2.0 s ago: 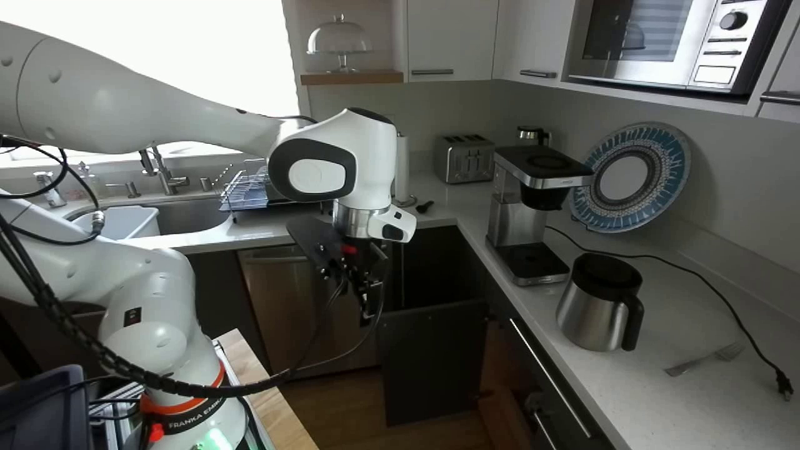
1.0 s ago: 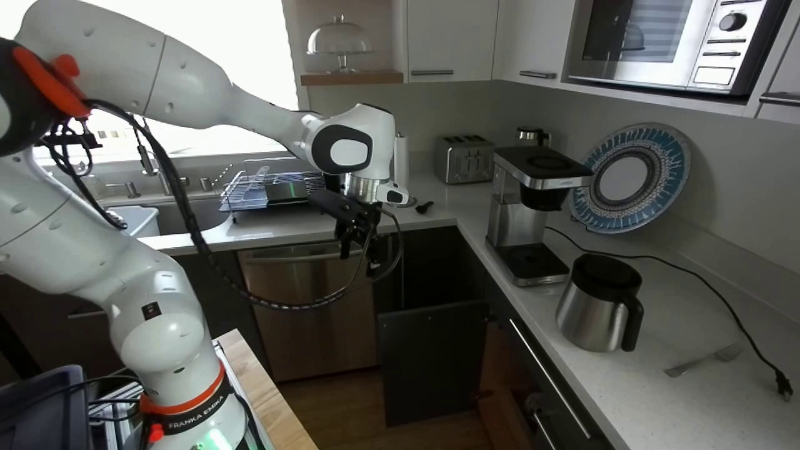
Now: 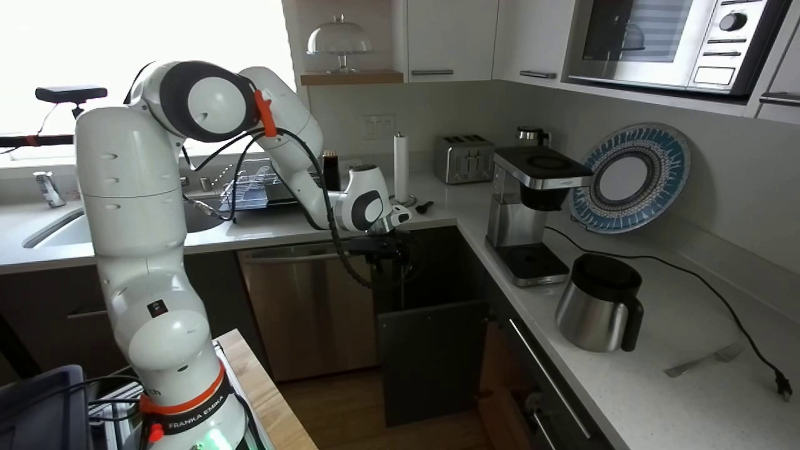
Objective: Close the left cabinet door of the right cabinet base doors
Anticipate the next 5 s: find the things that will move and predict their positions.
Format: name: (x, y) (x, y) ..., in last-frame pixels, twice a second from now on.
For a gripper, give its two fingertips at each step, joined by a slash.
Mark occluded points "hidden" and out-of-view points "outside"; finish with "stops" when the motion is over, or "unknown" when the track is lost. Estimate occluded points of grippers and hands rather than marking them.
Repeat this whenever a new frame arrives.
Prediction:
dark gray cabinet door: (432, 361) (432, 361) (432, 361) (432, 361) (432, 361) (432, 361) (432, 361) (433, 365) (437, 372) (445, 382) (457, 386)
gripper: (408, 273)/(382, 273) (411, 272)/(384, 272) (393, 274)/(368, 275) (398, 287)/(373, 289) (407, 296)/(383, 300) (411, 299)/(388, 304) (411, 308)/(388, 312) (411, 311)/(388, 315) (415, 327)/(390, 330) (422, 348)/(396, 349) (433, 366)/(405, 365)

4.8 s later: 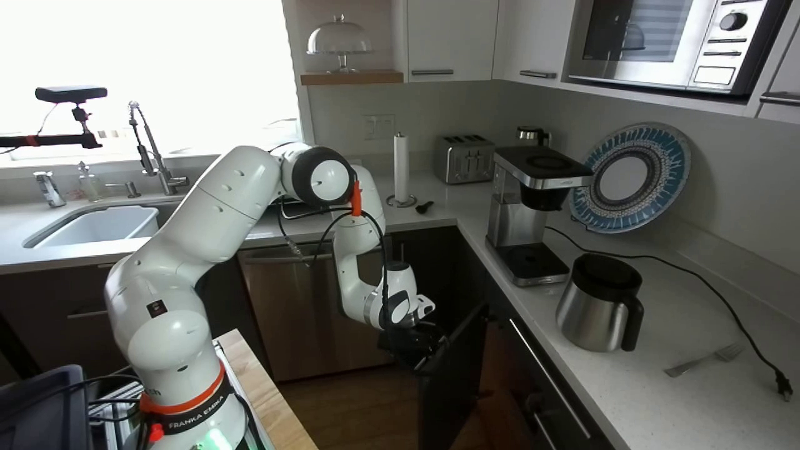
dark gray cabinet door: (452, 385) (463, 387) (468, 387) (470, 387) (471, 387) (472, 387) (473, 387) (477, 388) (486, 389) (497, 387) (501, 385)
gripper: (427, 361)/(400, 360) (444, 372)/(415, 371) (457, 382)/(428, 381) (473, 387)/(443, 389) (475, 379)/(448, 381) (475, 369)/(450, 375) (477, 371)/(452, 380) (480, 373)/(456, 382) (494, 386)/(471, 396) (500, 388)/(479, 396) (488, 379)/(466, 380)

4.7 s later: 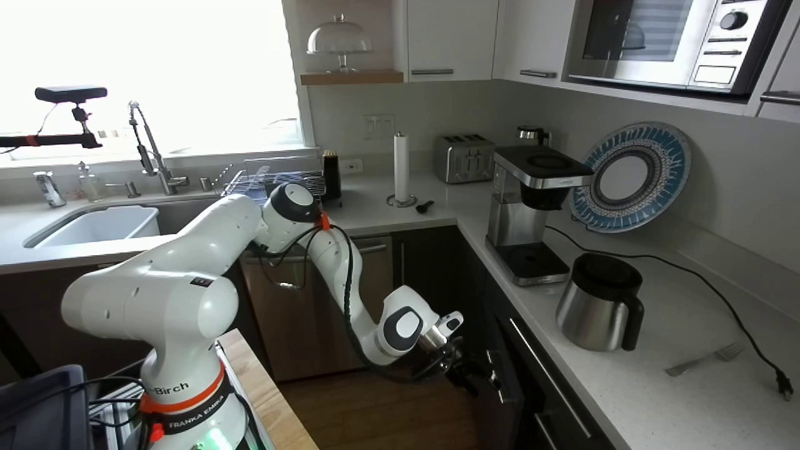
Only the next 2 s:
gripper: (496, 387)/(475, 394) (486, 377)/(464, 375) (472, 372)/(452, 360) (446, 347)/(429, 330) (437, 324)/(417, 310)

